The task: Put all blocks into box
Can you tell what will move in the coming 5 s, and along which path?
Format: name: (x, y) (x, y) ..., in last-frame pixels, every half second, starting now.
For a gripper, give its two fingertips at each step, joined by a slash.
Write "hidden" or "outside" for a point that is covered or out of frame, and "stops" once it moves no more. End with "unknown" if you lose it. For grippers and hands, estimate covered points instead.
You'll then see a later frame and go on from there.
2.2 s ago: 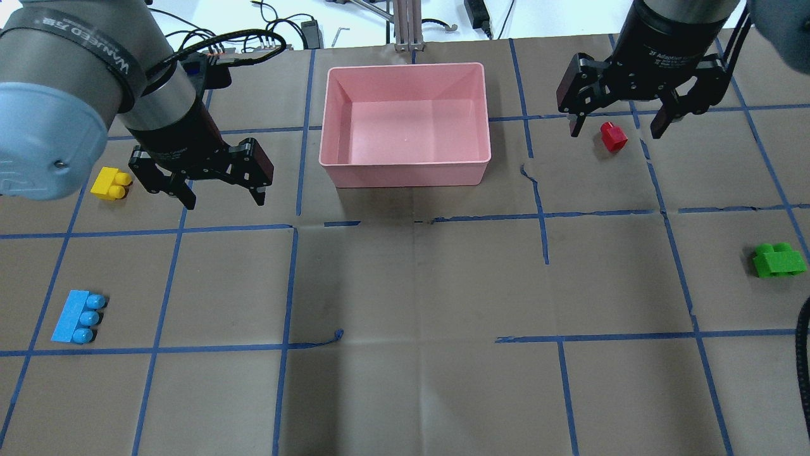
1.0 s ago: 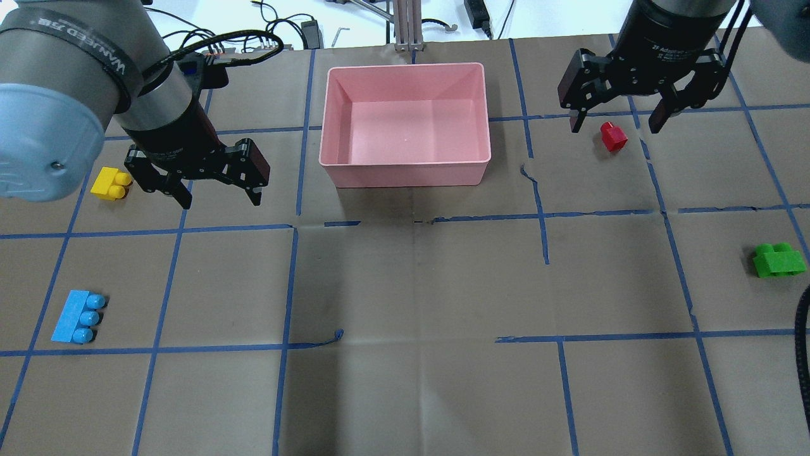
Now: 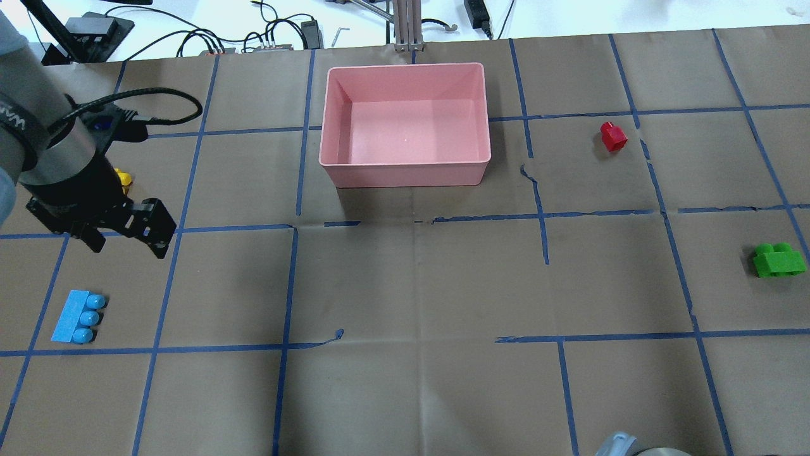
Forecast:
blue block: (78, 317) (78, 317) (78, 317) (78, 317) (78, 317) (78, 317) (78, 317) (78, 316) (78, 309) (137, 246) (234, 168)
green block: (777, 261) (777, 261) (777, 261) (777, 261) (777, 261) (778, 261) (780, 261) (784, 253) (792, 192) (792, 120) (728, 104)
robot's left gripper: (104, 245)/(163, 250) (19, 286)/(68, 296) (14, 281)/(58, 291) (40, 280)/(80, 288) (62, 288)/(102, 293) (68, 296)/(109, 300) (69, 303)/(109, 306) (72, 307)/(107, 310) (74, 300)/(102, 300) (127, 237)/(157, 231) (225, 144)/(253, 130)
robot's right gripper: outside outside (809, 214)/outside (773, 237)/outside (759, 247)/(808, 251) (758, 255)/(806, 259) (757, 257)/(800, 261) (761, 251)/(796, 253) (770, 192)/(807, 190) (767, 122)/(808, 120) (694, 92)/(736, 90)

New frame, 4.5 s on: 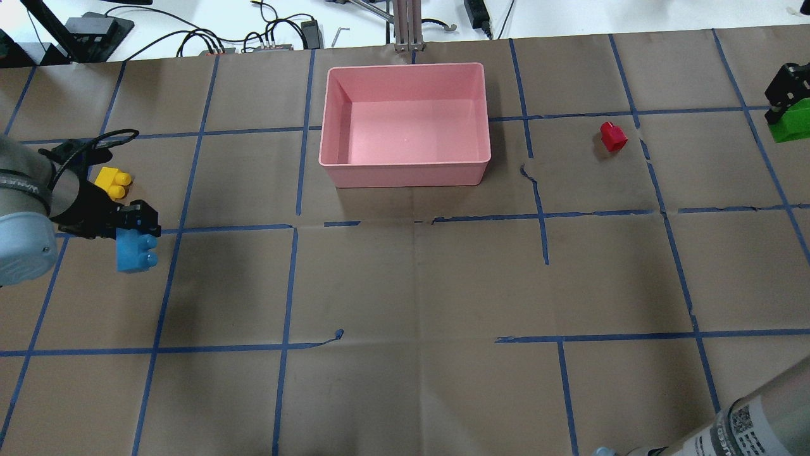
blue block: (135, 247) (232, 169) (328, 92) (347, 97) (361, 110) (374, 122) stops
green block: (794, 120) (729, 104) (665, 89) (652, 88) (642, 89) (632, 90) (543, 93) (479, 110) (444, 135) (442, 143) (442, 143)
robot's left gripper: (126, 238)/(155, 233) (223, 145)/(250, 132) (324, 86)/(349, 68) (353, 77)/(376, 58) (342, 89)/(377, 61) (270, 103)/(309, 82) (158, 121)/(202, 114) (76, 161)/(117, 166) (59, 177)/(98, 187) (74, 175)/(111, 183) (85, 183)/(121, 188)
robot's right gripper: (768, 123)/(809, 121) (695, 92)/(737, 90) (632, 87)/(674, 87) (624, 89)/(666, 89) (622, 90)/(664, 90) (612, 89)/(654, 89) (523, 91)/(562, 94) (441, 109)/(474, 112) (428, 121)/(470, 125) (429, 96)/(475, 101) (475, 73)/(526, 78)

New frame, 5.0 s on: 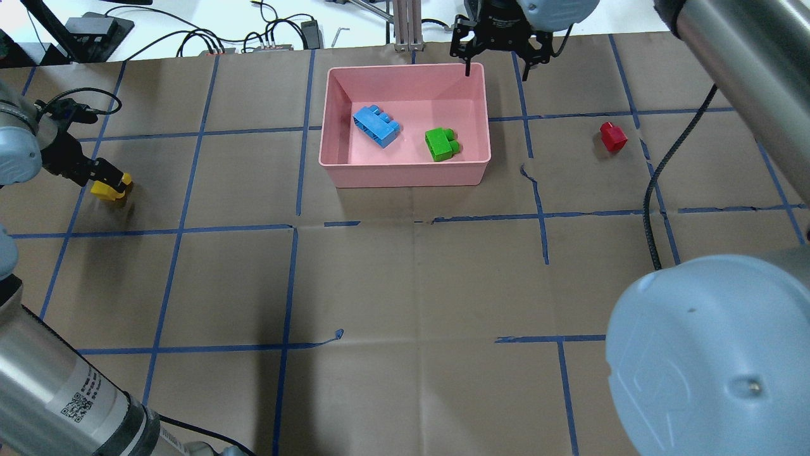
yellow block: (111, 184) (111, 184) (111, 184) (143, 155) (178, 125) (219, 100) (301, 108) (382, 116) (431, 120) stops
red block: (613, 137) (613, 137) (613, 137) (613, 137) (613, 137) (613, 136) (615, 134) (617, 131) (621, 118) (605, 88) (539, 70)
robot's left gripper: (85, 183)/(121, 188) (93, 188)/(127, 193) (99, 189)/(128, 193) (104, 187)/(127, 190) (132, 152)/(156, 149) (218, 99)/(243, 88) (322, 75)/(345, 54) (378, 98)/(401, 68) (386, 102)/(412, 64) (327, 95)/(358, 62) (255, 102)/(301, 84)
robot's right gripper: (476, 73)/(528, 78) (563, 70)/(614, 68) (590, 94)/(630, 82) (590, 114)/(622, 98) (592, 134)/(625, 121) (594, 135)/(625, 124) (599, 137)/(618, 131) (600, 138)/(616, 132) (607, 121)/(621, 116) (595, 87)/(612, 83) (531, 63)/(549, 62)

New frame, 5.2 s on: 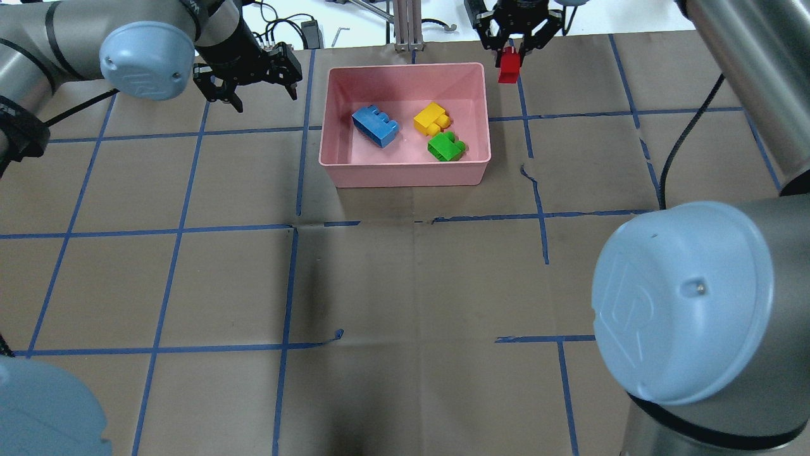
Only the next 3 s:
red block: (509, 66) (438, 105) (433, 115) (412, 142) (405, 149) stops
robot's left gripper: (241, 108)/(289, 96) (212, 120)/(266, 114) (203, 127)/(260, 117) (179, 125)/(244, 115) (190, 135)/(254, 126) (198, 141)/(262, 135) (196, 142)/(260, 136)
robot's right gripper: (495, 66)/(514, 67) (429, 102)/(446, 104) (425, 118)/(441, 120) (417, 99)/(461, 104) (444, 73)/(494, 79) (521, 88)/(579, 91) (556, 122)/(625, 124)

